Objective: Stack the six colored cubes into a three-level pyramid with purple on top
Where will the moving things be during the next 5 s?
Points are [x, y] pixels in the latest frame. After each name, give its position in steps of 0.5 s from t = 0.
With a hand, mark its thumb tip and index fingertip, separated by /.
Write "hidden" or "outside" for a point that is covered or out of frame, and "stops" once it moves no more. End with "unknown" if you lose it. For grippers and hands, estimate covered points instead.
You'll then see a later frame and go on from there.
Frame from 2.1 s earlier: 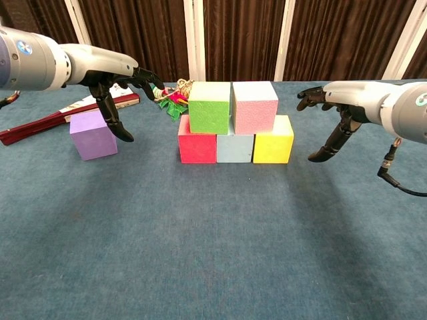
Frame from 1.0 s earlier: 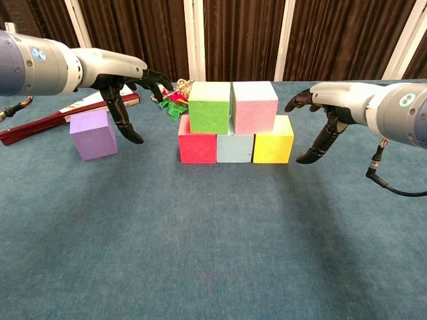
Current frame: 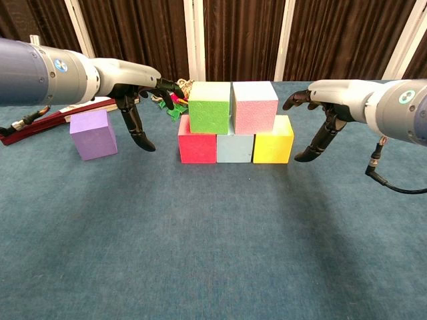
left robot hand: [154, 149]/[183, 97] [157, 151]/[187, 99] [161, 152]/[190, 100] [162, 152]/[192, 100] [161, 152]/[191, 100] [149, 141]/[179, 89] [123, 112]/[155, 58] [87, 101]/[122, 44] [52, 107]/[92, 47] [40, 115]/[74, 55] [50, 121]/[71, 65]
right robot hand: [296, 159]/[284, 109] [292, 159]/[280, 109] [289, 159]/[277, 109] [286, 157]/[275, 108] [286, 156]/[274, 107] [299, 151]/[288, 102] [330, 141]/[319, 92] [376, 135]/[367, 83] outside outside outside

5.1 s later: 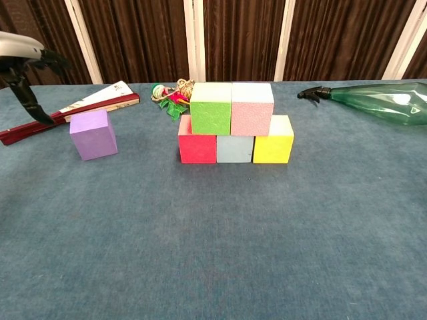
purple cube: [93, 135] [93, 135] [93, 135] [93, 135] [93, 135] [93, 135] [93, 135] [94, 135] [91, 127] [98, 89] [128, 44]
left robot hand: [53, 123]/[71, 67] [67, 129]/[75, 73] [71, 132]/[77, 78] [74, 135]/[81, 84] [82, 144]/[88, 98] [91, 148]/[96, 110] [93, 142]/[98, 107] [92, 141]/[95, 111] [90, 129]/[92, 103] [95, 89]/[101, 63] [124, 43]/[129, 15]

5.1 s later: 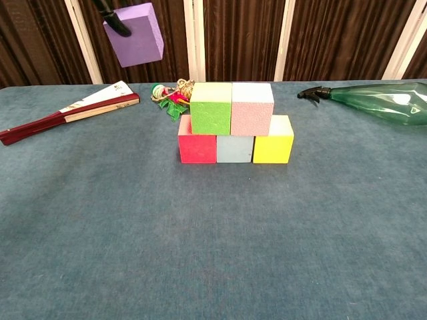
purple cube: [134, 35] [173, 29] [207, 33] [223, 45] [228, 54] [230, 59] [232, 67] [232, 67] [229, 71] stops
left robot hand: [129, 34]/[135, 5] [171, 27]/[177, 1] [205, 30]/[214, 4] [221, 44]/[229, 18] [225, 53]/[233, 26] [229, 59]/[236, 31] [231, 66]/[238, 39] [230, 67]/[238, 40] [230, 69]/[238, 39] [232, 67]/[242, 35] [234, 65]/[244, 38]

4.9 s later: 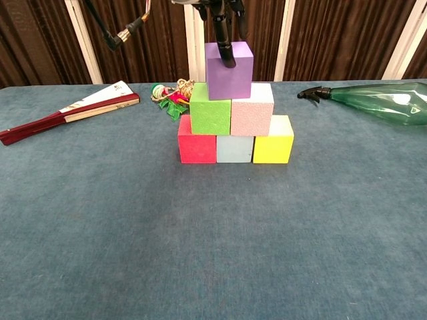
left robot hand: [234, 66]/[244, 39] [235, 62]/[244, 37] [237, 59]/[246, 35] [236, 61]/[246, 36] [234, 62]/[245, 31] [236, 63]/[248, 31] [232, 45]/[244, 1] [217, 8]/[230, 0] outside outside outside

